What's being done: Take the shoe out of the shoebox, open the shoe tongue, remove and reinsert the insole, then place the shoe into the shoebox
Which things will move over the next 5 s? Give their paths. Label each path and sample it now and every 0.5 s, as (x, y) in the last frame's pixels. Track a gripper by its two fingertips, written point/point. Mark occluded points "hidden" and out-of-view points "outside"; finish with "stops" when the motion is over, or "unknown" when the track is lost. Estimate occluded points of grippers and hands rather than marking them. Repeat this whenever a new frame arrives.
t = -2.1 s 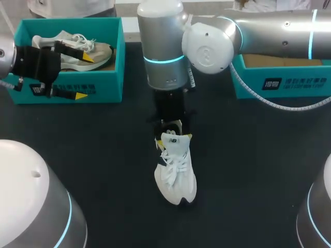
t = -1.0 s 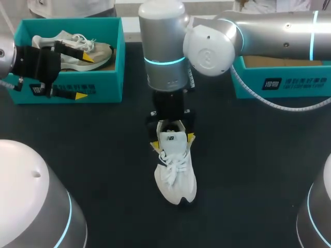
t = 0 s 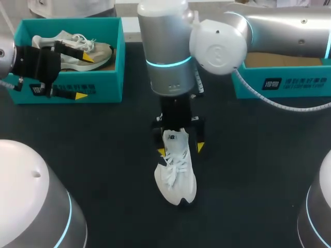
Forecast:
robot's right gripper: (166, 157)/(196, 152) (171, 154)/(186, 152) (175, 141)/(178, 140) (178, 138)/(180, 138) (178, 146)/(182, 145) (179, 150)/(181, 150) (174, 135)/(181, 133) (168, 124)/(179, 118) (166, 131)/(182, 111) (173, 123)/(177, 99) (168, 127)/(170, 104)

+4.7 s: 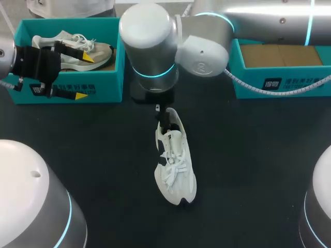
white sneaker: (175, 158) (176, 157) (176, 157) (185, 140) (194, 112) (229, 83) (258, 61) (275, 56) (300, 51) (321, 53) (317, 55)
robot's right gripper: (167, 126)/(169, 102) (170, 127)/(171, 105) (172, 120)/(172, 114) (173, 97)/(173, 94) (182, 69)/(182, 66) (215, 45)/(215, 42) (246, 22)/(246, 19) (250, 22)/(250, 19) (290, 17)/(290, 15) outside outside

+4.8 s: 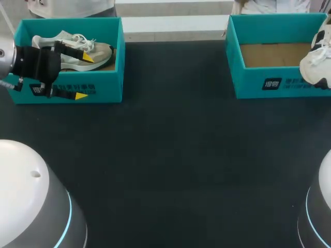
white sneaker: (320, 58) (312, 51) (304, 44) (297, 37) (297, 38) (294, 47) (293, 53) (292, 61) (292, 68) (291, 69) (291, 70)
robot's right gripper: outside outside outside outside outside outside outside outside outside (330, 72)/outside (326, 72)/outside

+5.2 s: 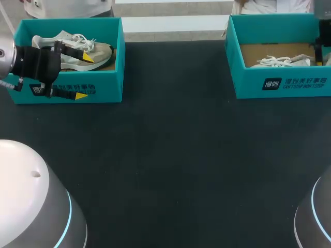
robot's left gripper: (92, 66)/(87, 95) (92, 66)/(87, 95) (92, 66)/(87, 95) (84, 48)/(75, 77) (72, 39)/(57, 63) (61, 42)/(39, 57) (54, 44)/(29, 48) (50, 40)/(26, 37) (49, 39)/(26, 37) (43, 38)/(25, 36) (42, 45)/(27, 44)
robot's right gripper: (323, 70)/outside (315, 54)/outside (315, 47)/outside stops

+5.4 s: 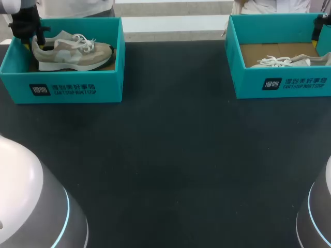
beige sneaker: (72, 53) (65, 42) (57, 24) (52, 16) (60, 20) (94, 38) (131, 61) (143, 67) (156, 78) (173, 114) (187, 143)
robot's left gripper: (41, 52)/(32, 51) (29, 42)/(26, 41) (18, 17)/(15, 16) (9, 9)/(5, 8) (14, 13)/(10, 12) (45, 35)/(40, 34) (77, 56)/(72, 55) (76, 57)/(72, 56) (104, 75)/(100, 75) (122, 112)/(118, 111) (130, 138)/(126, 138)

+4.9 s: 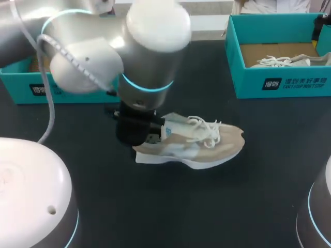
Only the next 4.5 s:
beige sneaker: (187, 142) (185, 149) (182, 157) (182, 166) stops
robot's left gripper: (131, 135)/(127, 134) (130, 145)/(126, 145) (131, 150)/(127, 150) (134, 161)/(130, 161) (144, 165)/(129, 162) (150, 146)/(121, 149) (134, 139)/(105, 151) (120, 140)/(95, 159) (109, 139)/(93, 164) (98, 144)/(91, 170)

